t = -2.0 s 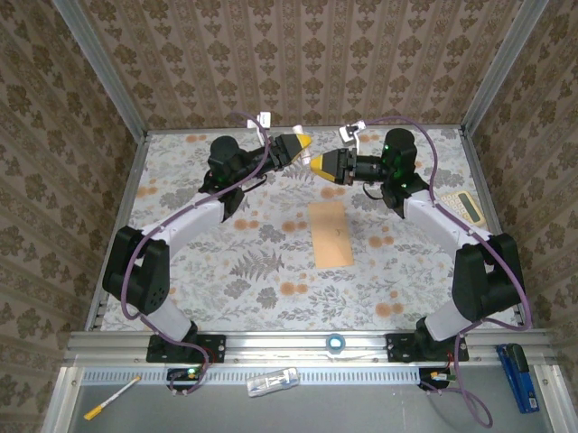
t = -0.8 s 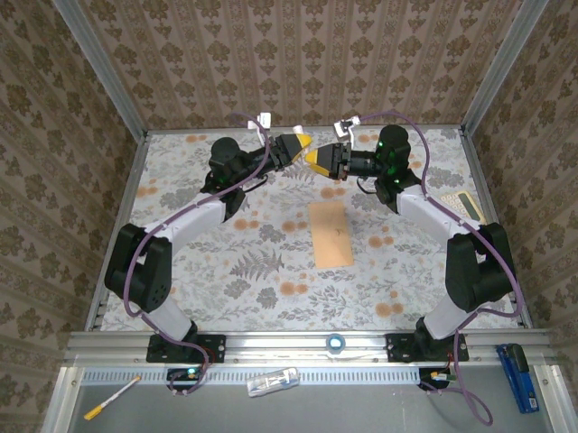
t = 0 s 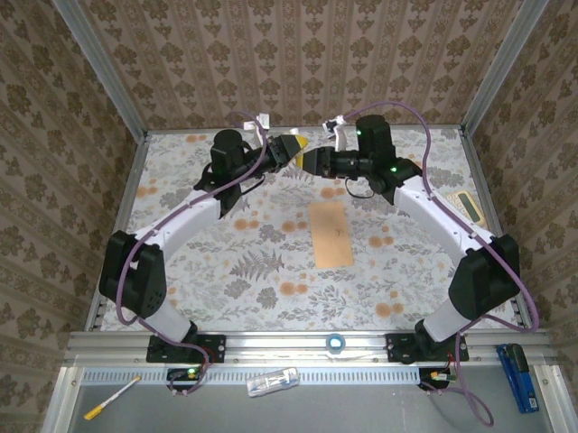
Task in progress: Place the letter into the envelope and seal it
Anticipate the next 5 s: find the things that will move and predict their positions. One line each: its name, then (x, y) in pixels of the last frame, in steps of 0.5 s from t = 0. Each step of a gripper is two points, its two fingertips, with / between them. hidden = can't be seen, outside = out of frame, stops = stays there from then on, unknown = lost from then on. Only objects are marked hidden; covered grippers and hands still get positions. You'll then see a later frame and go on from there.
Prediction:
white glue stick: (297, 146) (297, 158) (293, 159) (288, 165) (284, 177) (291, 191) (304, 200) (312, 201) (316, 201) stops
robot's left gripper: (304, 146)/(306, 143) (302, 161)/(306, 158) (298, 159)/(302, 156) (291, 166)/(296, 165) (288, 176)/(293, 178) (293, 192)/(297, 195) (303, 208)/(308, 212) (312, 206)/(316, 210) (316, 208)/(320, 212) stops
robot's right gripper: (296, 163)/(300, 164) (292, 180)/(301, 179) (312, 182)/(325, 182) (360, 180)/(387, 193) (393, 206)/(421, 226) (387, 201)/(409, 215) (380, 204)/(399, 212) (379, 204)/(393, 211) (377, 207)/(390, 213) (379, 206)/(389, 210) (380, 206)/(387, 209)

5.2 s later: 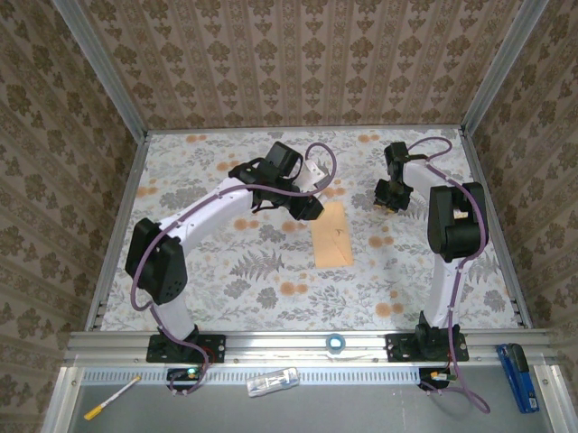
white glue stick: (319, 202) (320, 203) (320, 203) (320, 204) (321, 207) (323, 213) (324, 220) (326, 218) (328, 217) stops
clear glue cap: (383, 211) (383, 211) (382, 208) (380, 206) (376, 203) (362, 194) (354, 190) (353, 197) (352, 202) (350, 207) (350, 210)
robot's left gripper: (317, 208)/(321, 213) (318, 209)/(322, 213) (318, 209)/(322, 213) (318, 210)/(322, 214) (318, 213)/(322, 218) (324, 217)/(327, 222) (326, 224)/(327, 229) (328, 224)/(329, 230) stops
robot's right gripper: (380, 206)/(387, 208) (380, 206)/(386, 208) (380, 203)/(386, 205) (380, 201)/(385, 204) (374, 200)/(380, 202) (359, 186)/(363, 189) (352, 187)/(356, 191) (351, 196)/(355, 200) (348, 200)/(351, 205) (343, 204)/(347, 209) (343, 208)/(347, 212)

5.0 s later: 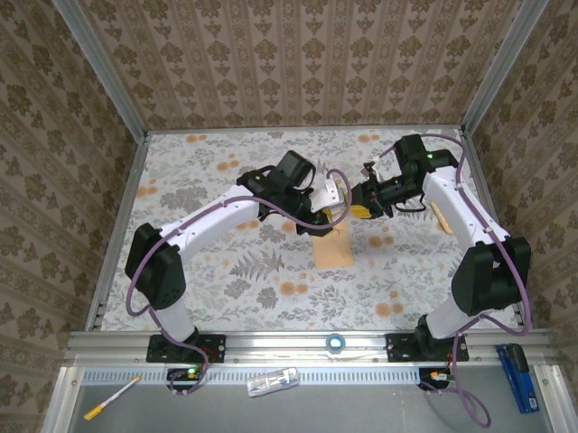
clear glue cap: (350, 210) (349, 212) (349, 213) (349, 213) (349, 214) (348, 214) (348, 215) (347, 217) (346, 219) stops
robot's right gripper: (343, 208)/(347, 212) (343, 210)/(347, 214) (342, 211)/(346, 215) (340, 212)/(344, 216) (340, 212)/(344, 216) (340, 212)/(344, 216) (339, 211)/(343, 216) (337, 216)/(342, 221) (336, 217)/(341, 222) (336, 217)/(339, 222) (333, 220)/(337, 224)

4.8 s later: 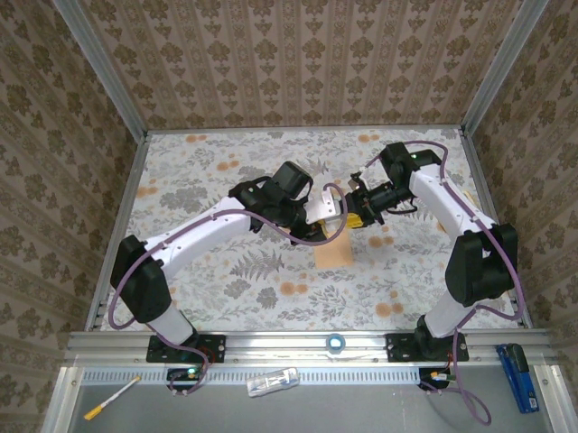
clear glue cap: (342, 221) (342, 222) (342, 222) (345, 220) (349, 217) (350, 213) (351, 210) (353, 206) (357, 202) (354, 204) (353, 207)
robot's left gripper: (325, 230)/(326, 237) (324, 231)/(325, 238) (324, 232)/(326, 239) (326, 231)/(327, 238) (333, 225)/(334, 233) (335, 223)/(336, 230) stops
robot's right gripper: (334, 219)/(337, 223) (333, 220)/(337, 225) (333, 221)/(337, 226) (336, 220)/(339, 225) (343, 215)/(346, 220) (346, 212)/(349, 217) (346, 208)/(349, 213) (348, 205)/(351, 210) (357, 200)/(360, 205) (350, 202)/(353, 207) (347, 206)/(351, 211)

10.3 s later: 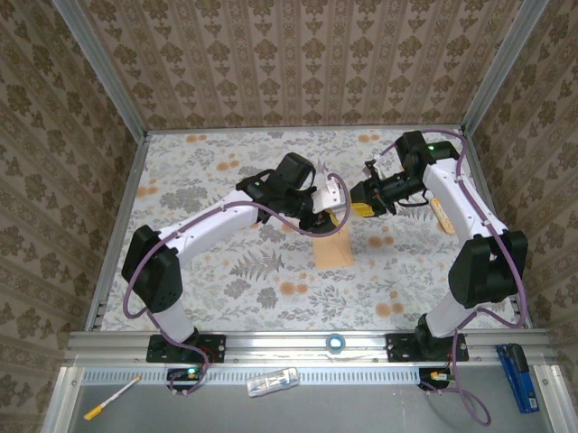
white glue stick: (333, 214) (331, 213) (330, 213) (330, 214) (329, 215) (328, 215) (327, 216) stops
clear glue cap: (350, 208) (348, 209) (347, 209) (348, 210) (348, 211) (347, 213) (343, 215) (340, 216) (338, 216) (335, 217) (337, 212)
robot's left gripper: (337, 219)/(338, 226) (335, 219)/(336, 226) (331, 220)/(332, 227) (331, 222)/(333, 229) (331, 221)/(333, 228) (329, 222)/(331, 229) (325, 228)/(326, 234) (323, 226)/(325, 233) (321, 227)/(323, 233) (317, 229)/(319, 235) (324, 223)/(326, 230)
robot's right gripper: (345, 207)/(349, 211) (343, 206)/(347, 210) (339, 207)/(343, 212) (340, 209)/(344, 214) (340, 210)/(344, 214) (337, 210)/(341, 215) (332, 215)/(336, 220) (331, 212)/(334, 217) (329, 214)/(333, 219) (324, 215)/(328, 220) (333, 210)/(336, 215)

